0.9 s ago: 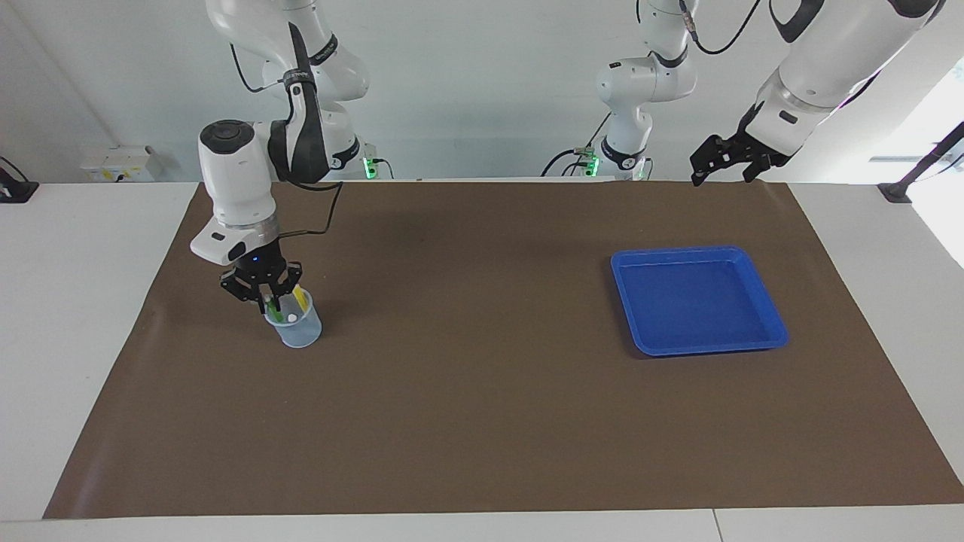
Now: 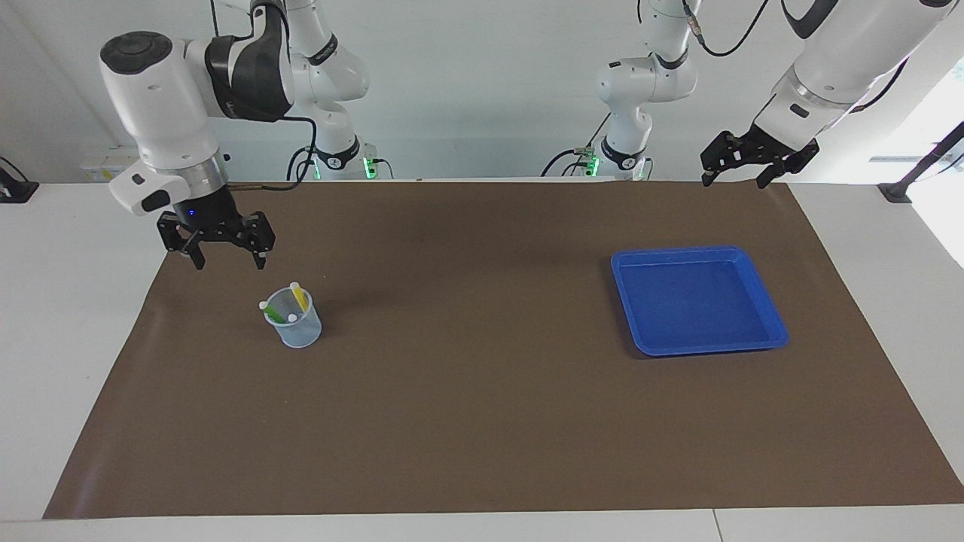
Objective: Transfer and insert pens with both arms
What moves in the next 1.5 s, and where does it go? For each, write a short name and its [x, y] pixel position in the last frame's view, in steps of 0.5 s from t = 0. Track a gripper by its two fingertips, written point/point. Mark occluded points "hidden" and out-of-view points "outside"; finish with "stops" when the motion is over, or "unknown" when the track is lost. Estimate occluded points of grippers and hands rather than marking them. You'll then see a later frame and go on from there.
robot's right gripper: [203, 266]/[260, 266] [207, 221]/[262, 224] [213, 216]/[267, 218] [215, 216]/[269, 217]

